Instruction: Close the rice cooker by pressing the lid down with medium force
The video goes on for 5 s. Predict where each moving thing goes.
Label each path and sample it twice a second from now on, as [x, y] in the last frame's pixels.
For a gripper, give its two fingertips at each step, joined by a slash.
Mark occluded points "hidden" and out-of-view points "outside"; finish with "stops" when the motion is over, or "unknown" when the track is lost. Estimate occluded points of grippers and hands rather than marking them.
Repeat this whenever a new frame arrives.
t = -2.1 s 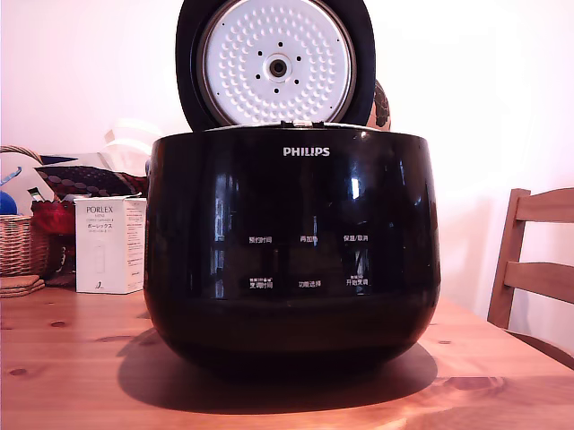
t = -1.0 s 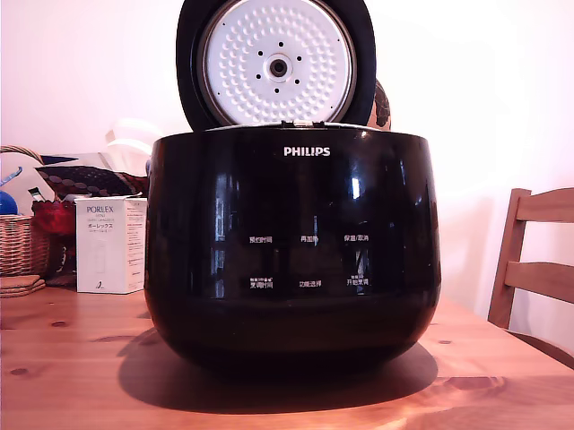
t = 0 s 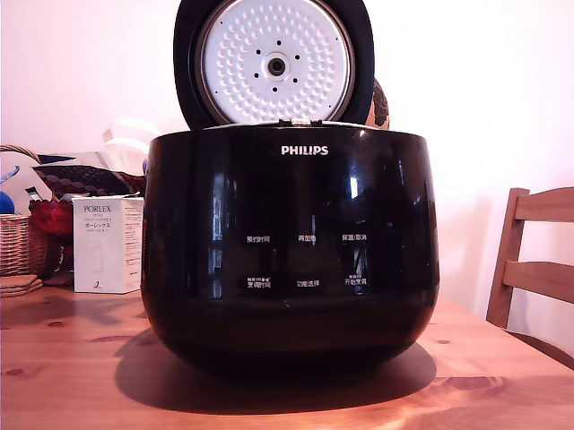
black rice cooker lid: [274, 58] [274, 58] [276, 57] [278, 57] [282, 58] [285, 62] [287, 65] [289, 72] [292, 78] [294, 99] [303, 96]
black robot gripper: outside outside outside outside outside outside outside outside [273, 59]/[282, 57] [283, 82]/[292, 81] [292, 77]/[301, 75]

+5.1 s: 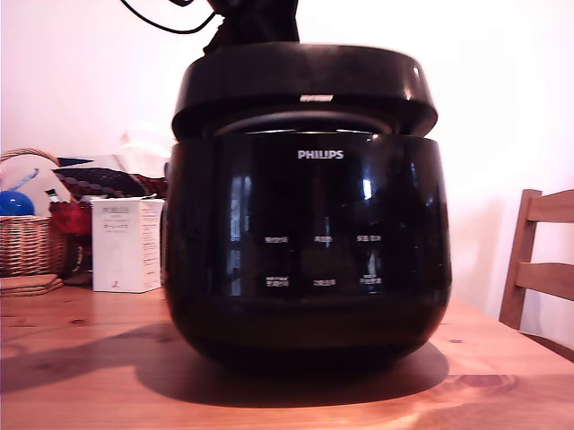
black rice cooker lid: [305, 96] [308, 88] [308, 73] [306, 71] [305, 68] [303, 65] [304, 68] [303, 67] [303, 68] [305, 72] [307, 84]
black robot gripper: [293, 76]/[302, 74] [302, 67]/[311, 65] [302, 56]/[311, 54] outside outside outside outside outside [278, 20]/[285, 18] [277, 36]/[284, 34] [274, 53]/[280, 50]

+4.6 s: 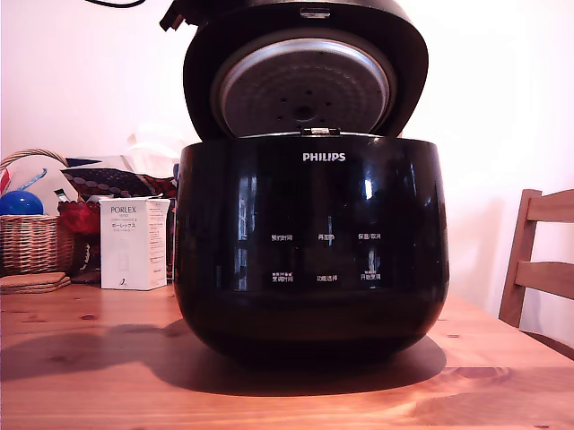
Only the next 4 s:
black rice cooker lid: [306, 73] [307, 87] [309, 101] [309, 109] [309, 110] [309, 110] stops
black robot gripper: [276, 40]/[283, 38] [274, 56]/[280, 53] [271, 71]/[276, 69] [268, 81]/[273, 79] [268, 81]/[272, 79] [270, 82]/[274, 81] [274, 89]/[279, 87] [282, 88]/[286, 86] [231, 48]/[235, 47]

